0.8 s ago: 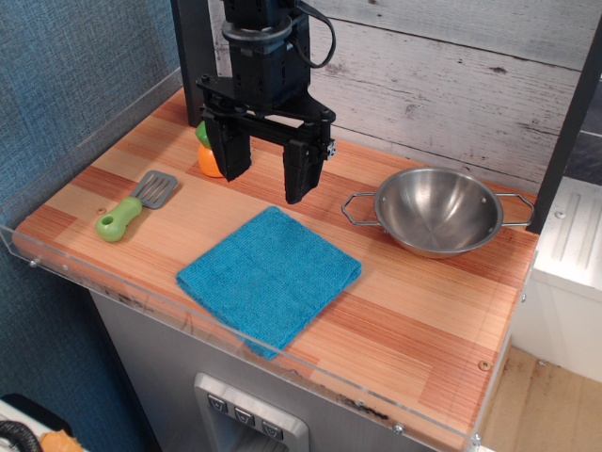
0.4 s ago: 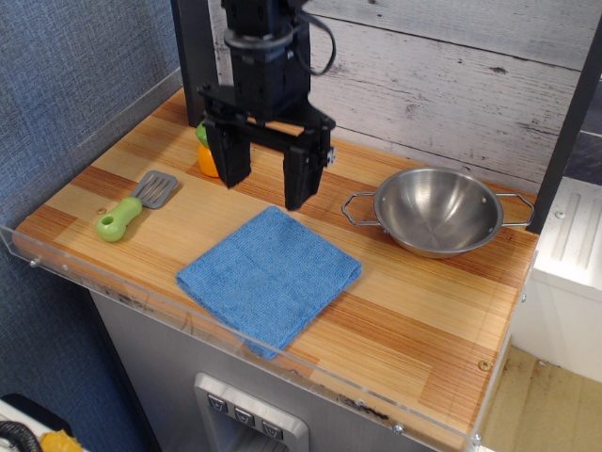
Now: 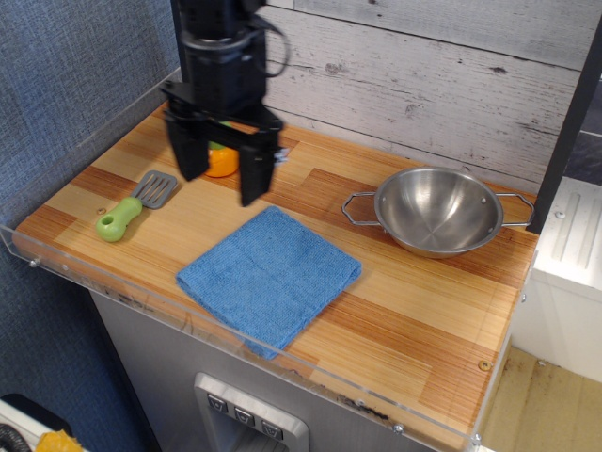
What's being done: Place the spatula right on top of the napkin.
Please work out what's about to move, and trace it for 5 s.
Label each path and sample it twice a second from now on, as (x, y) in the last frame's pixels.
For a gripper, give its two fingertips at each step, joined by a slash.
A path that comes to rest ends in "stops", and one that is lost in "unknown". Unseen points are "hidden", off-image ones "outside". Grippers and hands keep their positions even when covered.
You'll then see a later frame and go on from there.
green-handled gray spatula: (137, 205) (137, 205) (137, 205) (137, 205) (137, 205) (127, 202) (129, 188) (194, 194) (261, 230) (272, 255) (256, 267)
black robot gripper: (192, 178)/(248, 203) (131, 183)/(187, 203) (91, 192)/(144, 207) (81, 203)/(133, 216) (85, 211)/(135, 226) (88, 218)/(125, 229) (100, 206)/(125, 216) (166, 215)/(193, 225) (235, 254)/(263, 264) (247, 274)/(279, 286) (228, 272)/(267, 284)

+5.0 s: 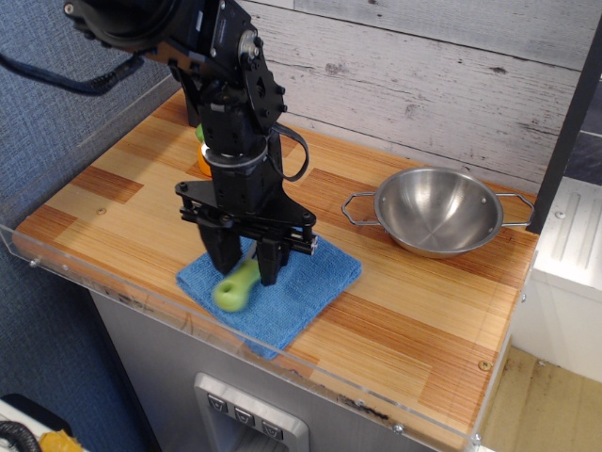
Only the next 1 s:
black robot gripper: (228, 272)/(267, 284) (213, 263)/(277, 283) (202, 229)/(265, 250)

